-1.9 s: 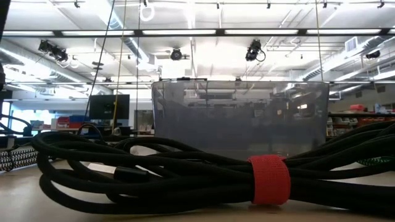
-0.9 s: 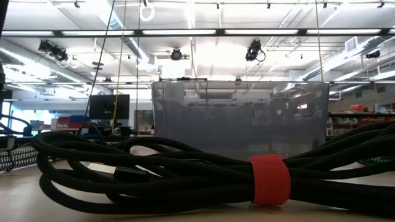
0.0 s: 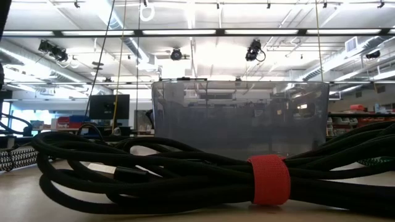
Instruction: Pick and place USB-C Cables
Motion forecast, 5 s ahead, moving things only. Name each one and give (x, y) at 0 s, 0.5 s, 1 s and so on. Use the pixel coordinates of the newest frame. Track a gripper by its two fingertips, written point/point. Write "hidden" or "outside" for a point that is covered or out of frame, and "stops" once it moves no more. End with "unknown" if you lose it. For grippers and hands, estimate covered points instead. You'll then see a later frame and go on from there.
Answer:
white coiled cable: hidden (239, 12) (244, 62) (247, 82) (201, 67) (180, 77) (184, 79) (199, 78) (212, 81) (222, 91) (231, 112)
translucent gray plastic bin: (240, 123) (240, 123) (240, 123) (240, 123) (241, 123) (224, 122) (220, 122) stops
robot's left gripper: outside (251, 8)/(252, 4) (263, 54)/(264, 51) (263, 72)/(263, 69) (219, 64)/(216, 60) (185, 74)/(181, 71) (189, 77)/(176, 67) (214, 77)/(192, 61) (223, 76)/(203, 58) (236, 89)/(211, 69) (241, 69)/(216, 53)

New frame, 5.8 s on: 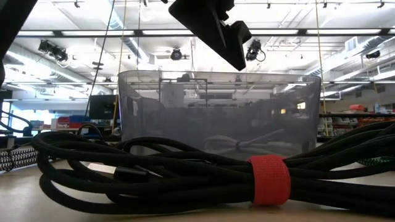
white coiled cable: (244, 144) (244, 144) (244, 144) (244, 144) (244, 144) (244, 144) (244, 145) (244, 146) (228, 128) (215, 114) (216, 120)
translucent gray plastic bin: (220, 122) (220, 122) (220, 122) (220, 122) (220, 122) (220, 122) (219, 122) (220, 122) (214, 122) (209, 123) (209, 123)
robot's left gripper: (240, 68)/(220, 51) (244, 73)/(223, 64) (236, 62)/(235, 61) (238, 87)/(229, 83) (249, 102)/(229, 98) (245, 131)/(227, 130) (253, 137)/(236, 141) (252, 157)/(237, 161) (231, 134)/(226, 135) (210, 121)/(208, 121) (210, 119)/(211, 118)

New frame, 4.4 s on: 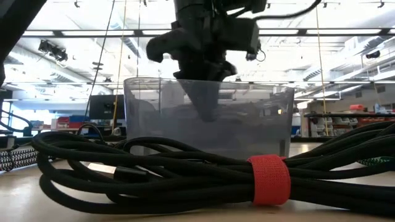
white coiled cable: (215, 113) (216, 114) (216, 145) stops
green braided cable: (383, 162) (383, 162) (383, 162) (383, 162) (383, 162) (383, 162) (383, 162) (383, 162) (383, 162) (384, 161) (358, 97)
robot's left gripper: (209, 121)/(207, 121) (210, 119)/(211, 118) (214, 119)/(217, 116) (220, 84)/(221, 80) outside outside outside stops
robot's right gripper: outside outside outside outside outside outside/(313, 18) outside outside outside outside outside

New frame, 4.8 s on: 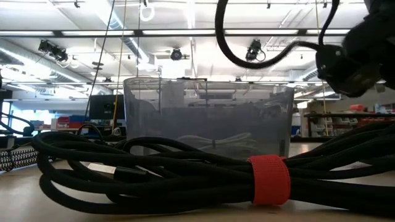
white coiled cable: (216, 145) (216, 145) (216, 145) (216, 145) (216, 145) (216, 145) (222, 145) (226, 144) (230, 143) stops
green braided cable: (386, 160) (315, 1) (276, 12) (240, 23) (210, 35) (199, 70) (206, 93) (209, 106) (221, 102) (227, 147) (227, 147)
translucent gray plastic bin: (209, 123) (209, 123) (209, 123) (209, 123) (209, 123) (209, 123) (215, 123) (224, 123) (230, 123) stops
robot's right gripper: outside outside (265, 3)/(266, 3) (245, 21)/(245, 22) (215, 36)/(215, 37) (209, 71)/(209, 72) (215, 93)/(214, 93) (212, 105)/(211, 105) (228, 97)/(227, 98) (229, 94)/(224, 99) (205, 10)/(204, 18)

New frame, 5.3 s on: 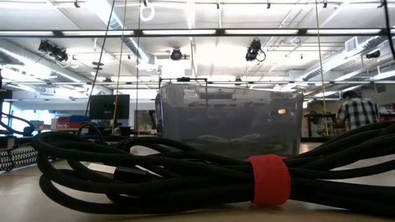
black cable with red strap: (231, 173) (231, 173) (231, 173) (231, 173) (231, 173) (231, 173) (244, 174) (254, 175) (246, 178) (253, 173) hidden
robot's left gripper: outside (156, 26)/(156, 23) (171, 3)/outside outside (250, 49)/(250, 22) (248, 95)/(247, 81) (270, 99)/(280, 76) (263, 171)/(272, 167) (264, 213)/(272, 221) (251, 160)/(252, 161) outside

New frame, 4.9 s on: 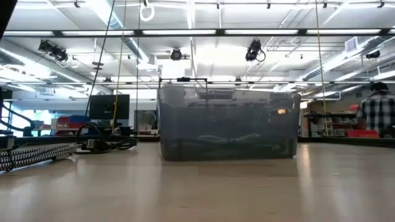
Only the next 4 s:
black cable with red strap: hidden (228, 36) (225, 68) (225, 91) (225, 114) (225, 128) stops
robot's left gripper: outside (223, 45)/(226, 44) (218, 75)/(221, 73) (223, 85)/(227, 84) (210, 86)/(222, 83) (182, 56)/(190, 55) outside (104, 20)/(109, 17) (115, 96)/(124, 88)

